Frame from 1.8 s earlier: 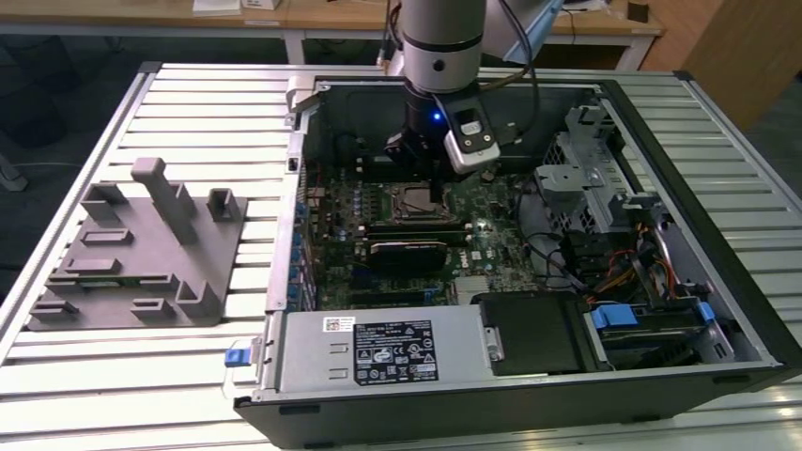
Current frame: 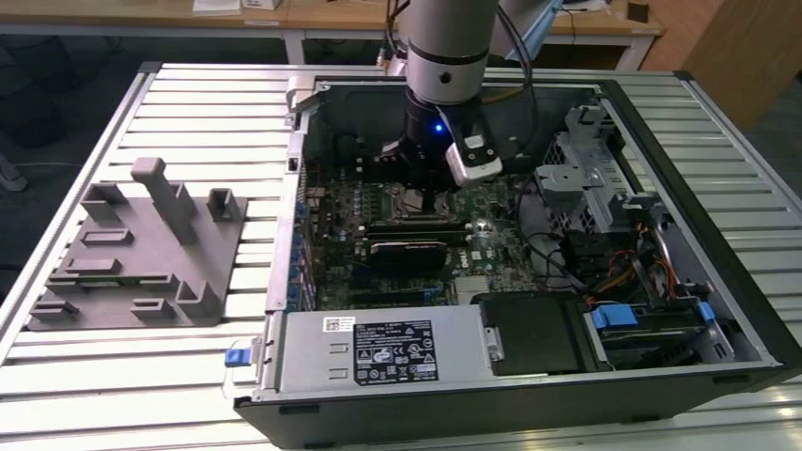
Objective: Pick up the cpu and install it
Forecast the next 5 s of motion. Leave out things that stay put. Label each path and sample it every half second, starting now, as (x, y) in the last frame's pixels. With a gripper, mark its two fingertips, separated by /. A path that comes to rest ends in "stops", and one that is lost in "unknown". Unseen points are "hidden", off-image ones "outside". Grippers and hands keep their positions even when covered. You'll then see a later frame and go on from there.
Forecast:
metal CPU socket lever: (434, 210) (432, 211) (431, 212) (428, 214) (425, 216) (424, 217) (423, 217) stops
gripper: (427, 207)/(426, 207) (427, 208)/(427, 208) (423, 211)/(423, 211) (417, 213)/(416, 213) (410, 216)/(410, 216) (409, 217)/(408, 217) (406, 219)/(406, 219) (401, 220)/(400, 220) (397, 222)/(396, 222) stops

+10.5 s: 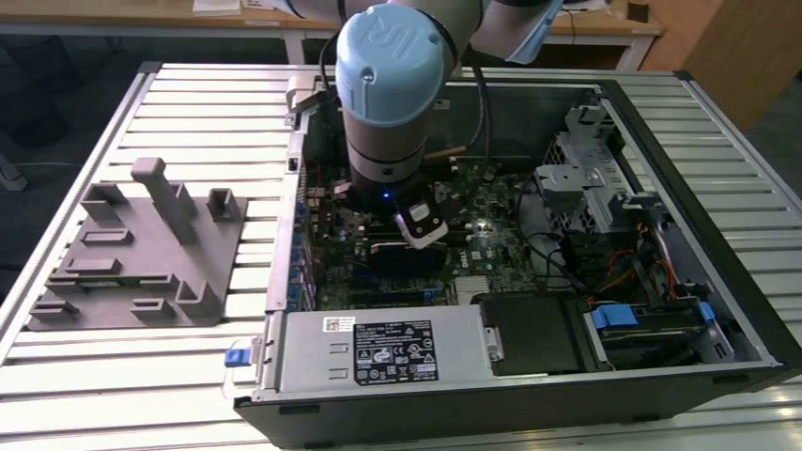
gripper: (383, 216)/(383, 216) (383, 214)/(383, 214) (383, 211)/(383, 211) (384, 212)/(384, 212) (387, 209)/(386, 209) (392, 206)/(392, 206) (401, 204)/(400, 204) (409, 204)/(409, 204) (417, 204)/(417, 204) stops

